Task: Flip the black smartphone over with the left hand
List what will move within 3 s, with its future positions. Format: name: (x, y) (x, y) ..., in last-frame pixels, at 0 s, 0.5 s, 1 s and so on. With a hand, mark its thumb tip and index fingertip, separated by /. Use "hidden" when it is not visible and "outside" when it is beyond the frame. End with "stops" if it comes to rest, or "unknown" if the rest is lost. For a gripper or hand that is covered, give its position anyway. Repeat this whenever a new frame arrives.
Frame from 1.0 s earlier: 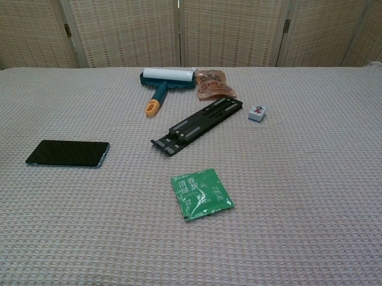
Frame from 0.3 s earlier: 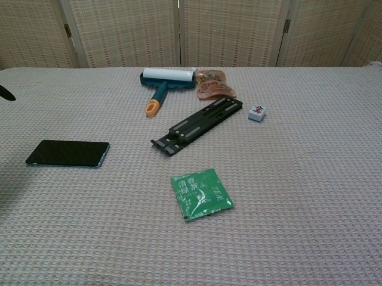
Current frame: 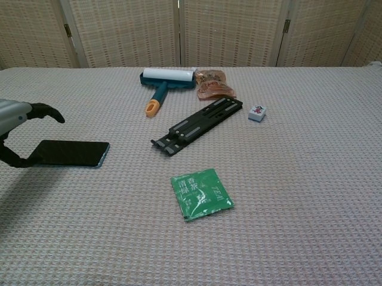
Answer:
black smartphone with teal back: (69, 154) (69, 154) (69, 154) (67, 151) (63, 145) (54, 138) (61, 136)
left robot hand: (42, 159)/(63, 122) (62, 167)/(78, 138) (66, 168)/(79, 142) (68, 165)/(77, 143) (64, 152)/(63, 143) (55, 133)/(47, 126) (42, 110)/(53, 81)

